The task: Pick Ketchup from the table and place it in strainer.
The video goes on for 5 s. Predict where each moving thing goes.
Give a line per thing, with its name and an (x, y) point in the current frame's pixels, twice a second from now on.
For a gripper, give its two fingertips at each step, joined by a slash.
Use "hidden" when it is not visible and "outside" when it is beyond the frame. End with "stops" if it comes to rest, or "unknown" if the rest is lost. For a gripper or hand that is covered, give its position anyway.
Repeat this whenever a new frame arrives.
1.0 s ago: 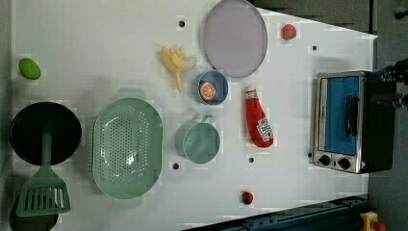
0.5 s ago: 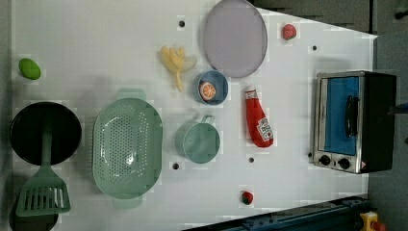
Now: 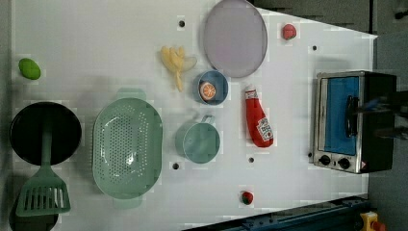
red ketchup bottle: (258, 119) (258, 119) (258, 119) (259, 119) (264, 118) (268, 117) (323, 99) (296, 99) (177, 145) (155, 148) (133, 151)
black two-finger gripper: (349, 112)/(375, 132) (296, 127)/(318, 132) (276, 119)/(291, 120) (260, 119)/(271, 119) (260, 123)/(270, 122) (261, 126)/(269, 125) (310, 112)/(319, 112) (281, 115)/(293, 117) (161, 161)/(172, 161) (202, 144)/(221, 152) (243, 126)/(270, 143)

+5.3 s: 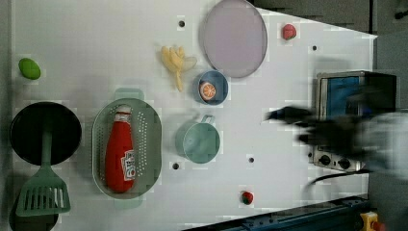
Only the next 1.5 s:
black two-finger gripper: (266, 116)/(298, 138) (375, 94)/(388, 126) (373, 110)/(387, 142) (363, 110)/(378, 142)

